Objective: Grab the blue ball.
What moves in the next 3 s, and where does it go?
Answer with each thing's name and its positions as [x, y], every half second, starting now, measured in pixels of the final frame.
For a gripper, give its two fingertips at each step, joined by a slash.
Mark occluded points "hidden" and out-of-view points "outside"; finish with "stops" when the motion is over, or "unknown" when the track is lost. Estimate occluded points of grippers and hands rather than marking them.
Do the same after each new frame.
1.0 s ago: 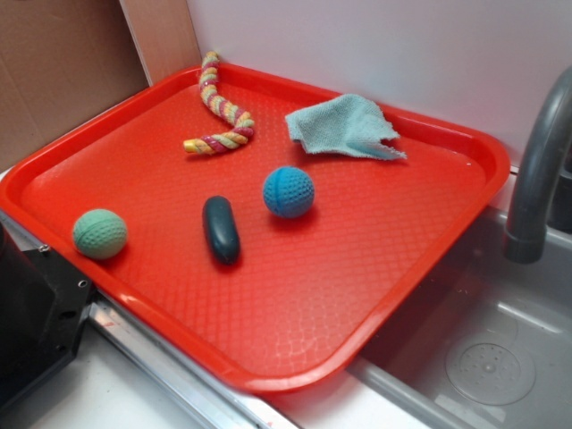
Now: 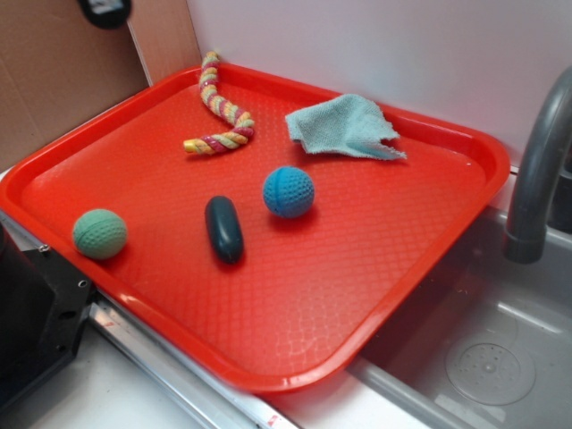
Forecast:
blue ball: [289, 192] [289, 192] [289, 192] [289, 192] [289, 192] [285, 185] [269, 142]
robot's right gripper: outside/[133, 19] [229, 40]/[236, 78] [268, 110]/[283, 152] [281, 163]/[299, 210] [286, 187]/[302, 230] [287, 195]/[299, 223] [262, 141]/[282, 158]

